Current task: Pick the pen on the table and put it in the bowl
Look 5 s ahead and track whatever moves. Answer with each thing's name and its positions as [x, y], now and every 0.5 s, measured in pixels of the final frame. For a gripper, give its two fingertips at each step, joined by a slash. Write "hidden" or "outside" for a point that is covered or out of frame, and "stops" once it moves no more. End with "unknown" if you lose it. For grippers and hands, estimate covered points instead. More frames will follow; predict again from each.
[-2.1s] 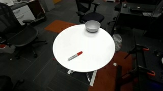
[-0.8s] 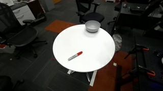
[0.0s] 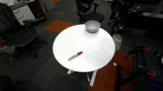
gripper: [111, 19]/[117, 31] [96, 29]/[103, 39] [86, 35]/[92, 44] [81, 40]/[87, 49] [81, 42]/[86, 50] [79, 45]/[85, 52] [77, 46]/[84, 53] [75, 49]/[81, 56] [73, 50]/[79, 57] [72, 51]/[78, 57] [73, 53]/[75, 55]

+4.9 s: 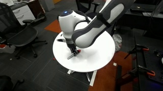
gray marker pen with red cap: [74, 54] [73, 54] [70, 51] [67, 41] [71, 27] [77, 14] [83, 4] [88, 3] [90, 8] [90, 13] [91, 18]
gripper: [73, 52]/[75, 56] [73, 53]/[74, 55] [69, 51]/[70, 53] [66, 41]/[67, 44] [71, 27]/[71, 30] [78, 13]/[77, 15] [83, 2]/[81, 3] [90, 0]/[88, 1] [92, 7]/[90, 7] [90, 13]/[89, 14] [92, 18]/[90, 18]

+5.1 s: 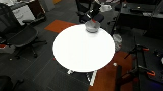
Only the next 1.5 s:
gray marker pen with red cap: [91, 18] [92, 22] [92, 25] [92, 28]
gripper: [92, 18]/[90, 19] [93, 22]/[91, 22] [95, 21]/[90, 22] [95, 20]/[90, 22]

